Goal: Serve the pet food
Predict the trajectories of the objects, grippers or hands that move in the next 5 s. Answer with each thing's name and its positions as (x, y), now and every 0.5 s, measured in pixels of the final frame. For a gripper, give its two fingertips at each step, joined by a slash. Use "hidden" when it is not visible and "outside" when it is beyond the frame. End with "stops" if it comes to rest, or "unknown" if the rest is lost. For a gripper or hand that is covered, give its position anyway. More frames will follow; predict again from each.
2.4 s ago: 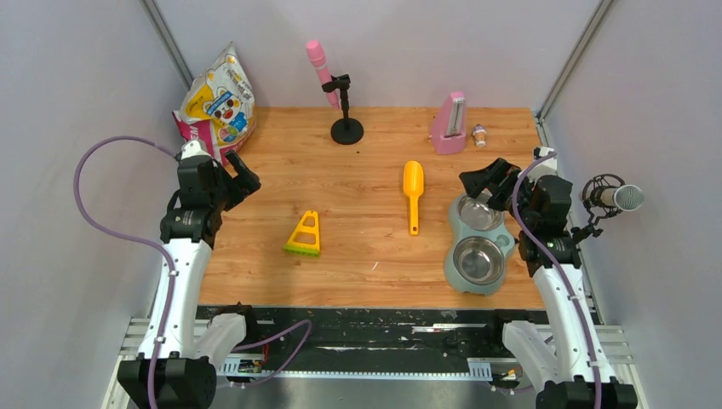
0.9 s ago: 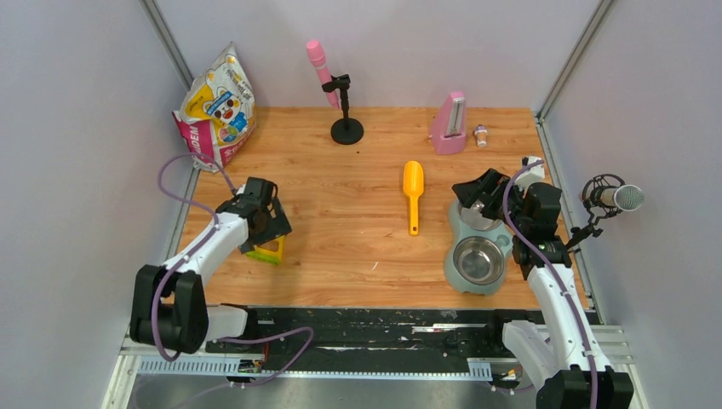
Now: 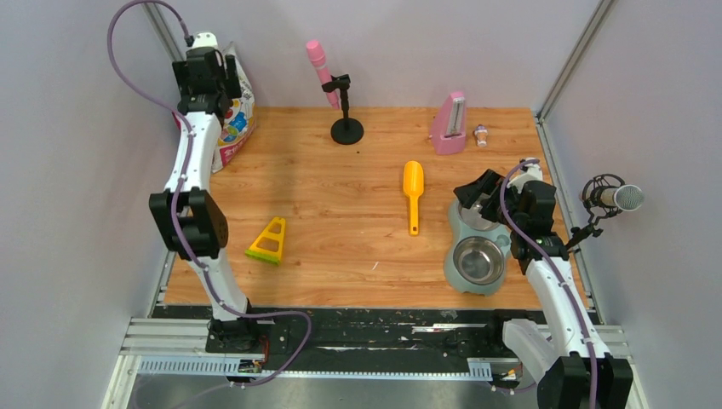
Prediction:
pet food bag: (218, 112) (218, 112) (219, 112) (228, 117) (269, 159) (315, 187) (352, 206) (358, 207) stops
robot's left gripper: (193, 91)/(225, 86) (173, 96)/(204, 93) (193, 104)/(193, 104) (225, 108)/(225, 108) (259, 125)/(259, 125) (319, 165)/(319, 165) (367, 194)/(367, 194) (347, 154)/(381, 153) (272, 179)/(304, 168) (262, 185)/(294, 174) (267, 185)/(298, 174)
robot's right gripper: (455, 188)/(480, 200) (455, 190)/(479, 202) (457, 190)/(482, 202) (456, 190)/(482, 203) (457, 192)/(483, 204) (457, 192)/(482, 204) (455, 192)/(479, 203) (446, 193)/(469, 202) (389, 170)/(418, 167) (370, 172)/(399, 168) (376, 169)/(401, 165)

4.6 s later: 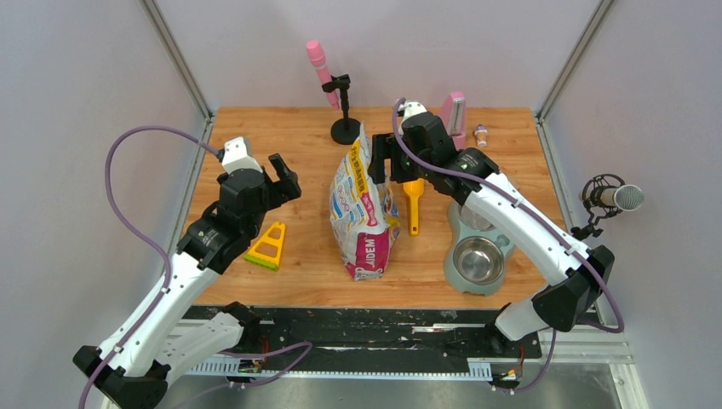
robot's left gripper: (263, 185)/(294, 174) (267, 185)/(299, 175) (267, 185)/(298, 175) (271, 185)/(302, 175) (287, 183)/(317, 176) (297, 189)/(326, 185) (326, 187)/(352, 187) (340, 181)/(365, 180) (342, 178)/(359, 176) (354, 178)/(358, 178) (349, 179)/(349, 179)
robot's right gripper: (371, 170)/(400, 166) (378, 169)/(401, 166) (373, 174)/(394, 170) (371, 176)/(386, 174) (372, 180)/(380, 179) (365, 186)/(367, 186) (361, 185)/(362, 185) (359, 186)/(360, 185) (359, 185)/(360, 185) (361, 185)/(362, 185) (373, 183)/(374, 183)

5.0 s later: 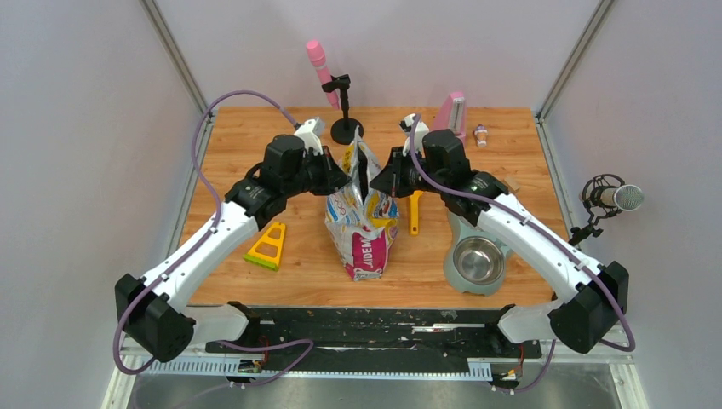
yellow plastic scoop: (414, 192) (414, 192) (414, 192) (414, 192) (414, 192) (414, 192) (414, 192) (412, 190) (427, 166) (415, 146) (382, 163)
robot's left gripper: (350, 179)/(350, 179) (339, 178)/(339, 178) (305, 177)/(305, 177) (302, 163)/(302, 163) (282, 162)/(315, 160) (250, 203)/(280, 187) (240, 218)/(270, 201) (242, 230)/(272, 214) (248, 220)/(278, 206) (284, 177)/(313, 174) (329, 170)/(349, 179)
robot's right gripper: (372, 183)/(373, 183) (376, 181)/(378, 181) (395, 176)/(396, 175) (398, 176)/(400, 175) (389, 168)/(423, 163) (409, 201)/(442, 204) (399, 212)/(423, 214) (406, 211)/(414, 211) (421, 187)/(429, 188) (416, 173)/(424, 168) (404, 190)/(408, 181)

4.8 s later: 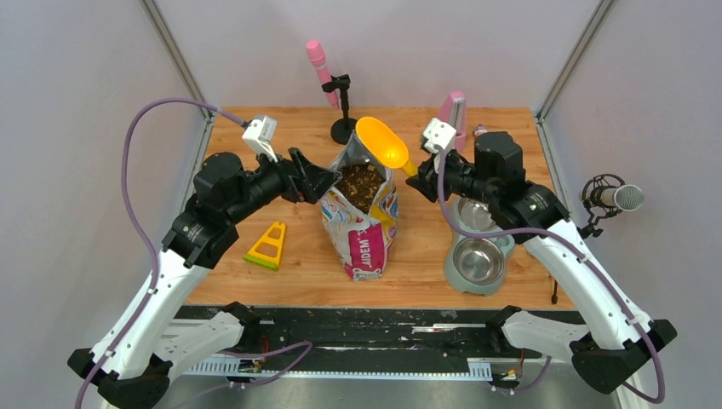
yellow plastic scoop: (388, 148) (376, 181) (373, 187) (371, 191) (366, 186) (366, 181) (370, 179) (374, 182) (376, 185) (377, 186) (380, 180)
robot's left gripper: (316, 168)/(340, 173) (334, 175)/(354, 180) (341, 183)/(352, 187) (349, 189)/(349, 189) (344, 186)/(344, 186) (342, 181)/(342, 181) (344, 178)/(344, 178) (347, 181)/(347, 181) (351, 183)/(351, 183) (355, 184)/(355, 184) (345, 179)/(359, 182)
robot's right gripper: (407, 180)/(413, 172) (401, 197)/(403, 187) (398, 200)/(398, 189) (398, 199)/(398, 188) (380, 206)/(396, 166) (407, 158)/(428, 155) (405, 180)/(415, 182) (408, 176)/(413, 176) (408, 180)/(410, 179) stops

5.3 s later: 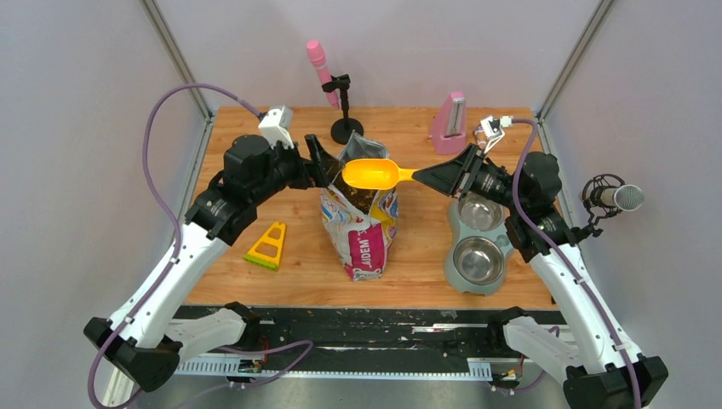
pet food bag: (360, 208) (360, 208) (357, 207) (341, 204) (325, 200) (338, 203) (344, 207) (345, 210) (336, 217) (331, 221) (331, 221)
yellow plastic scoop: (382, 174) (410, 165) (425, 159) (416, 157) (397, 156) (380, 165) (388, 188) (380, 199) (368, 203) (363, 204) (371, 198)
robot's left gripper: (314, 163)/(342, 162) (314, 173)/(344, 173) (335, 166)/(335, 166) (303, 156)/(303, 156) (304, 151)/(304, 151) (341, 149)/(341, 149) (354, 155)/(354, 155) (356, 161)/(356, 161) (339, 172)/(339, 172) (330, 171)/(330, 171) (331, 170)/(331, 170)
robot's right gripper: (413, 174)/(415, 174) (437, 167)/(442, 167) (447, 166)/(453, 167) (430, 163)/(436, 164) (420, 153)/(425, 153) (395, 163)/(402, 164) (394, 182)/(402, 184) (378, 194)/(386, 195) (375, 202)/(380, 204) (385, 199)/(388, 203) (399, 194)/(401, 198)

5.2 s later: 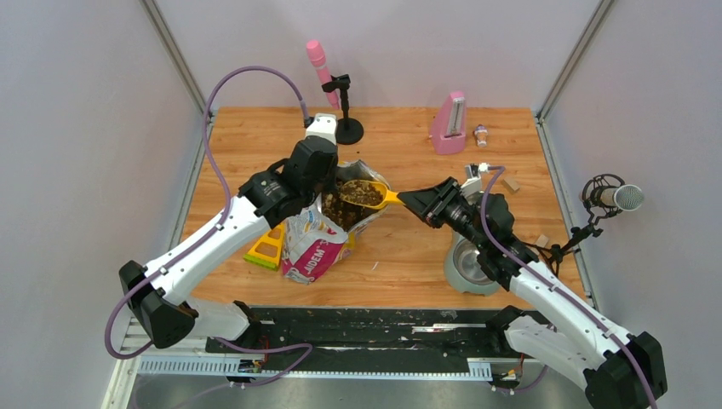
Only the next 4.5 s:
yellow plastic scoop: (376, 195) (382, 194) (384, 196) (386, 195) (384, 194) (383, 198) (383, 197) (394, 191) (430, 189) (466, 187)
robot's right gripper: (400, 194)/(402, 197) (410, 196)/(410, 200) (411, 199)/(411, 203) (416, 197)/(415, 201) (414, 198)/(413, 202) (412, 199)/(410, 203) (412, 199)/(410, 203) (428, 196)/(426, 200) (461, 193)/(459, 196) (490, 199)/(488, 203)

